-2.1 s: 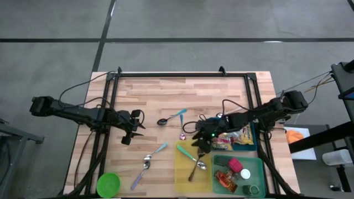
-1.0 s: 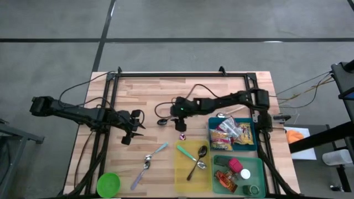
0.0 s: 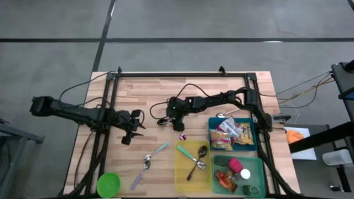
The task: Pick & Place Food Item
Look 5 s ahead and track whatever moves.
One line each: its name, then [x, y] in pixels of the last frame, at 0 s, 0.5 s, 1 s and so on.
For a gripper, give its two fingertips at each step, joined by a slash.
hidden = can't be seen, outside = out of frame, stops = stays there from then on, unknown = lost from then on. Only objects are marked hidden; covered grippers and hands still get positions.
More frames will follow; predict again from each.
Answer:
black spoon with teal handle: [171, 117] [172, 118] [173, 118] [174, 119] [174, 119] [173, 119] [176, 122] [183, 137] [190, 151] [192, 154] [192, 156]
robot's right gripper: [169, 122]/[169, 115] [171, 124]/[171, 118] [172, 123]/[172, 118] [172, 121]/[172, 120] [172, 121]/[172, 120] [171, 120]/[171, 119] [173, 122]/[173, 122] [179, 135]/[179, 135] [188, 149]/[189, 149] [189, 154]/[189, 153] [188, 159]/[188, 159]

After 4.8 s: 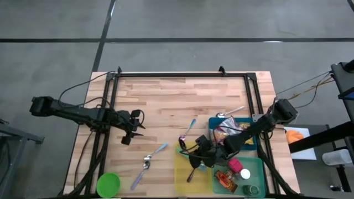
robot's right gripper: [189, 154]/[189, 154] [190, 160]/[190, 160] [190, 158]/[191, 158] [188, 160]/[191, 157] [189, 156]/[191, 153] [189, 136]/[190, 131] [194, 127]/[193, 123] [189, 128]/[187, 124] [189, 132]/[186, 129] [188, 133]/[185, 129] [186, 133]/[183, 130]

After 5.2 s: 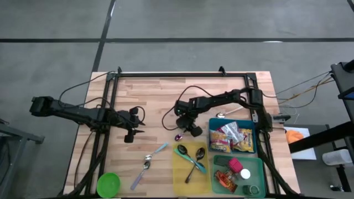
purple spoon with blue handle: [185, 129] [183, 122] [182, 120] [182, 119] [183, 123] [184, 127] [190, 150] [194, 158] [193, 155] [191, 156] [182, 163]
robot's right gripper: [185, 131]/[182, 128] [181, 123]/[179, 119] [181, 123]/[180, 121] [180, 122]/[180, 122] [178, 122]/[178, 122] [181, 129]/[181, 128] [188, 151]/[188, 150] [191, 159]/[190, 159] [191, 158]/[191, 158] [191, 158]/[190, 156] [189, 157]/[187, 153]

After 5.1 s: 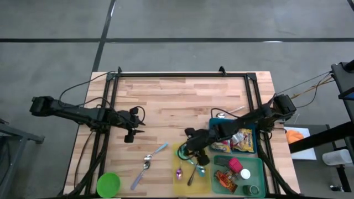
robot's left gripper: [145, 126]/[144, 132] [145, 126]/[144, 132] [145, 126]/[144, 132] [145, 126]/[144, 132] [145, 126]/[144, 132] [145, 126]/[144, 132] [145, 126]/[144, 132] [145, 126]/[144, 132] [150, 124]/[150, 129] [152, 126]/[154, 132] [152, 137]/[155, 141]
robot's right gripper: [185, 156]/[184, 152] [169, 144]/[167, 140] [174, 126]/[174, 122] [204, 114]/[204, 110] [218, 103]/[219, 98] [215, 104]/[216, 99] stops

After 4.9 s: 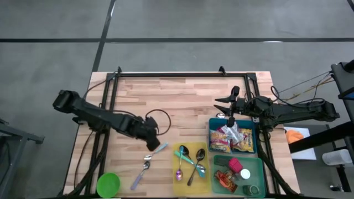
silver spoon with pale blue handle: [156, 151] [156, 151] [156, 151] [156, 151] [156, 151] [155, 151] [154, 147] [154, 143] [165, 146] [177, 150] [187, 153]
robot's left gripper: [152, 132]/[156, 137] [148, 151]/[152, 155] [150, 151]/[154, 156] [150, 150]/[154, 155] [151, 151]/[153, 153] [152, 151]/[152, 151] [151, 149]/[151, 149] [153, 145]/[153, 145] [164, 142]/[164, 142] [177, 150]/[177, 150] [185, 160]/[185, 160]

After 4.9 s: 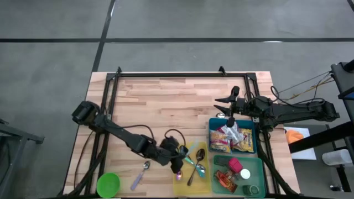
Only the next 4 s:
robot's left gripper: [184, 157]/[184, 157] [185, 159]/[185, 159] [183, 157]/[186, 160] [175, 150]/[178, 155] [151, 160]/[157, 161] [141, 170]/[146, 171] stops

